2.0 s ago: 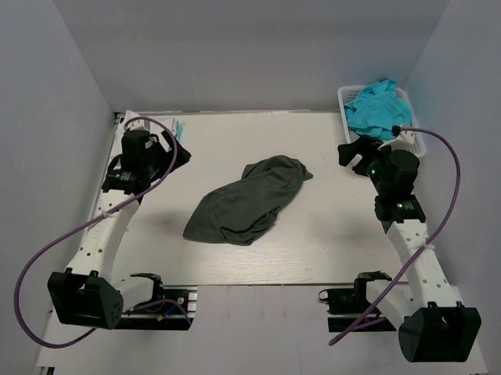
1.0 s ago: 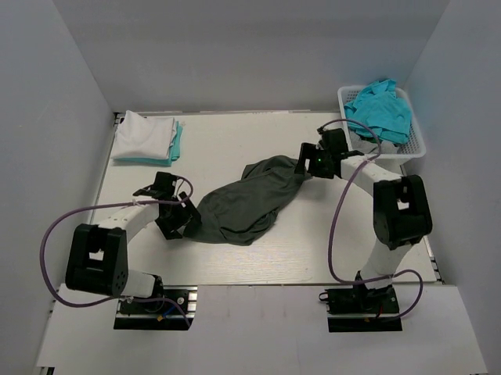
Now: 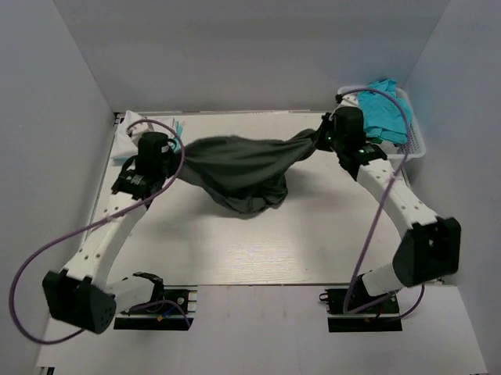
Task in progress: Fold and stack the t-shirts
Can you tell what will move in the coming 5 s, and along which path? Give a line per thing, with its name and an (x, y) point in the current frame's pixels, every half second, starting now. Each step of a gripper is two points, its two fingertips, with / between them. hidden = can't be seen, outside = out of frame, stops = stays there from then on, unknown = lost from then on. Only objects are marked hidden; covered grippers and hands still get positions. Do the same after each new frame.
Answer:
dark green t-shirt: (243, 168) (241, 141) (246, 165) (255, 191) (258, 198) (257, 198) (253, 198) (245, 197) (245, 197) (245, 197) (251, 198)
robot's left gripper: (178, 159)/(178, 159) (142, 118)/(142, 118) (97, 123)/(97, 123) (179, 109)/(181, 108) (183, 148)/(204, 139) (210, 204)/(229, 192) (201, 209)/(222, 197) (187, 175)/(208, 165) (190, 192)/(212, 181) (191, 240)/(213, 227) (186, 220)/(207, 209)
robot's right gripper: (314, 136)/(314, 136) (359, 102)/(359, 102) (395, 108)/(395, 108) (329, 108)/(329, 108) (299, 129)/(320, 133) (279, 156)/(298, 159) (281, 203)/(301, 205) (262, 249)/(278, 241) (259, 159)/(281, 156) (274, 154)/(294, 153) (293, 188)/(315, 188)

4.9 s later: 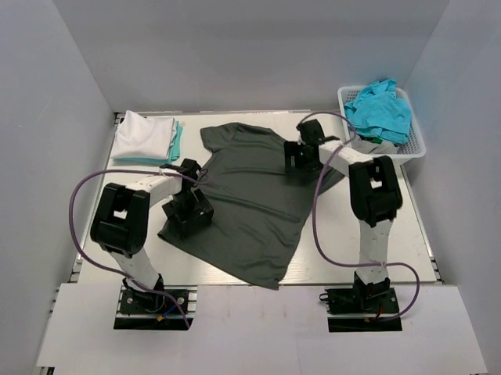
dark green t-shirt: (250, 201) (253, 190) (254, 187) (254, 187) (254, 187) (254, 187) (254, 187) (254, 186) (254, 186) (257, 192) (257, 192)
robot's left gripper: (186, 235)/(208, 222) (188, 170)/(208, 160) (181, 177)/(204, 169) (175, 205)/(198, 196) (175, 207)/(198, 197) (175, 209)/(198, 199) (175, 210)/(198, 200) (176, 211)/(199, 201) (177, 213)/(200, 204) (177, 220)/(200, 211) (177, 220)/(200, 211)
robot's right gripper: (287, 171)/(308, 171) (295, 220)/(316, 221) (291, 207)/(313, 204) (297, 254)/(316, 249) (307, 246)/(307, 246) (299, 255)/(324, 249) (309, 256)/(309, 256) (301, 235)/(301, 235) (306, 230)/(306, 230) (295, 254)/(318, 254) (288, 256)/(306, 251)

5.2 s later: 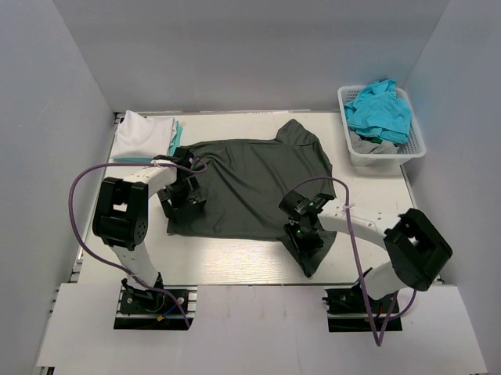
robot's right gripper: (299, 259)/(308, 256) (301, 227)/(301, 227) (310, 213)/(317, 211) (291, 200)/(307, 197) (291, 207)/(306, 205) (295, 222)/(312, 221) (291, 226)/(299, 225) (297, 224)/(297, 224) (302, 259)/(312, 261) (311, 260)/(323, 261) (312, 233)/(327, 235)

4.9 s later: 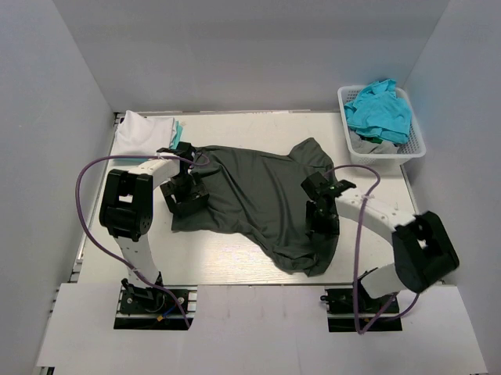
dark green t-shirt: (261, 200) (260, 188) (257, 164) (257, 163) (257, 163) (257, 164) (254, 165) (253, 166) stops
robot's left gripper: (181, 216)/(203, 206) (180, 213)/(202, 204) (177, 196)/(199, 189) (209, 154)/(231, 146) (276, 167)/(296, 164) (277, 167)/(297, 164) (275, 168)/(296, 165) (275, 168)/(296, 166) (274, 169)/(295, 167) (272, 170)/(293, 168) (266, 174)/(288, 174)
robot's right gripper: (311, 237)/(326, 238) (312, 199)/(326, 202) (313, 162)/(331, 165) (302, 194)/(321, 197) (296, 203)/(313, 208) (302, 199)/(302, 199) (312, 221)/(313, 221) (306, 213)/(320, 217) (296, 198)/(309, 201) (314, 196)/(314, 196) (326, 212)/(346, 213)

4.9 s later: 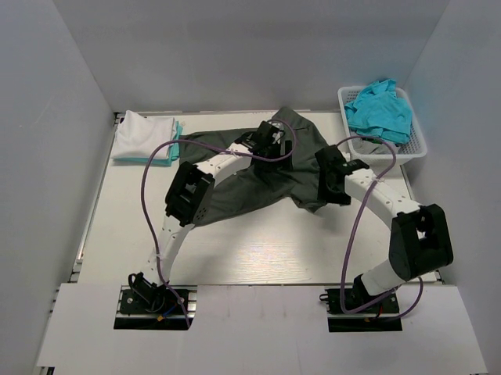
dark green t-shirt: (253, 167) (248, 174) (248, 174) (248, 174) (248, 174) (249, 175) (248, 175) (248, 175) (247, 176) (251, 182) (256, 188)
robot's left gripper: (269, 171)/(290, 171) (256, 183)/(278, 185) (254, 177)/(276, 179) (254, 180)/(276, 181) (254, 180)/(277, 181) (253, 180)/(276, 180) (253, 180)/(276, 180) (253, 179)/(276, 181) (223, 169)/(248, 169) (190, 219)/(213, 212) (179, 230)/(204, 222)
robot's right gripper: (326, 203)/(340, 204) (306, 195)/(325, 196) (274, 218)/(288, 215) (278, 216)/(288, 215) (284, 211)/(285, 211) (290, 219)/(290, 219) (296, 246)/(296, 246) (281, 220)/(301, 218) (272, 203)/(295, 203) (280, 226)/(302, 225) (299, 236)/(323, 237)

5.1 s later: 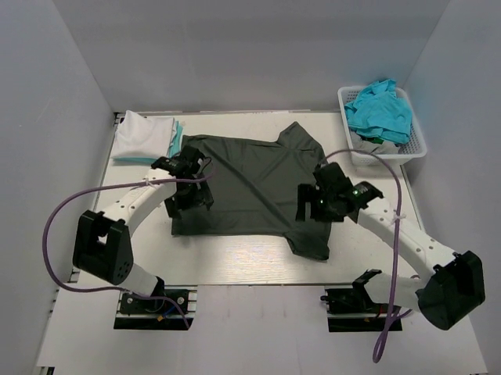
dark green t-shirt: (256, 188) (256, 188) (256, 188) (262, 181) (262, 177) (262, 172) (262, 172) (262, 172) (262, 172) (262, 172) (262, 183)
robot's left gripper: (182, 217)/(207, 208) (197, 160)/(220, 153) (191, 167)/(213, 161) (192, 165)/(213, 159) (201, 154)/(222, 147) (174, 199)/(198, 188) (164, 225)/(184, 209) (175, 223)/(186, 214) (186, 213)/(186, 213) (186, 213)/(186, 213) (182, 225)/(182, 225)
robot's right gripper: (297, 217)/(322, 218) (300, 171)/(323, 175) (297, 154)/(318, 158) (307, 141)/(327, 146) (303, 137)/(322, 140) (308, 173)/(331, 177) (314, 212)/(337, 219) (316, 215)/(338, 222) (315, 221)/(338, 228) (321, 226)/(332, 230) (330, 237)/(330, 237)

